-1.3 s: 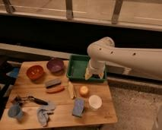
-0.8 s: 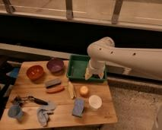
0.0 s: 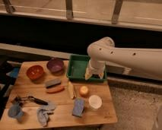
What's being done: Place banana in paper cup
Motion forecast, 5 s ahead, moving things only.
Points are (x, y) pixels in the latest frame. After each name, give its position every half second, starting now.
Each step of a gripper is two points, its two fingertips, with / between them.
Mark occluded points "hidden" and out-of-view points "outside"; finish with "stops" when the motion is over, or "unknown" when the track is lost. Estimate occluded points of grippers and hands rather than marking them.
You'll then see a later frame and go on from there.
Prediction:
robot's right gripper: (87, 78)/(102, 77) (88, 78)/(103, 77) (79, 76)/(93, 74) (74, 76)/(88, 73) (71, 80)/(84, 76) (66, 86)/(79, 82) (66, 85)/(78, 82) (65, 84)/(77, 80) (67, 85)/(79, 82) (67, 86)/(79, 83) (71, 87)/(76, 86)

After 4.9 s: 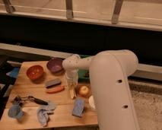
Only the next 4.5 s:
yellow banana: (72, 90) (74, 91) (78, 85) (88, 86) (99, 86) (100, 92) (100, 96) (98, 101) (96, 104) (95, 104)
robot's right gripper: (70, 87)/(76, 86) (74, 86)/(75, 86) (77, 81)/(78, 80) (88, 78)/(89, 78) (99, 82)/(100, 82) (101, 87)/(102, 87) (101, 91)/(102, 91) (99, 96)/(101, 96) (91, 98)/(102, 99) (88, 98)/(103, 98)

